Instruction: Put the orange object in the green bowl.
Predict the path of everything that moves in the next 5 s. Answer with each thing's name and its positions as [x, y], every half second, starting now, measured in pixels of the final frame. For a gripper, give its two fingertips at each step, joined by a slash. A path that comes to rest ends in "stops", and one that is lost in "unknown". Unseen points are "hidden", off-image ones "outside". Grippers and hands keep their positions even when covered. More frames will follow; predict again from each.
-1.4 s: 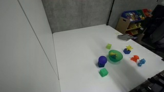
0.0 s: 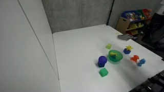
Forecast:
orange toy: [135, 59] [135, 59] [135, 59] [135, 59] [135, 59] [135, 59] [135, 59] [135, 59] [135, 58] [133, 57] [130, 52]
gripper: [151, 35]/[142, 36] [149, 41]/[140, 42] [149, 50]/[140, 51] [148, 55]/[139, 57] [144, 56]/[136, 57] [143, 56]/[135, 57] [143, 56]/[135, 57] [143, 57]/[135, 57] [139, 58]/[135, 58] [136, 57]/[134, 57] [134, 52]/[132, 52]

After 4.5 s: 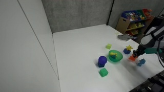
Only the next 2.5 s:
orange toy: [133, 58] [130, 53] [124, 50] [119, 51] [119, 54] [119, 55]
gripper: [137, 57]/[134, 57] [134, 52]/[132, 52] [129, 48]/[127, 48] [122, 50]/[120, 50] [122, 54]/[120, 54] [124, 53]/[119, 54]

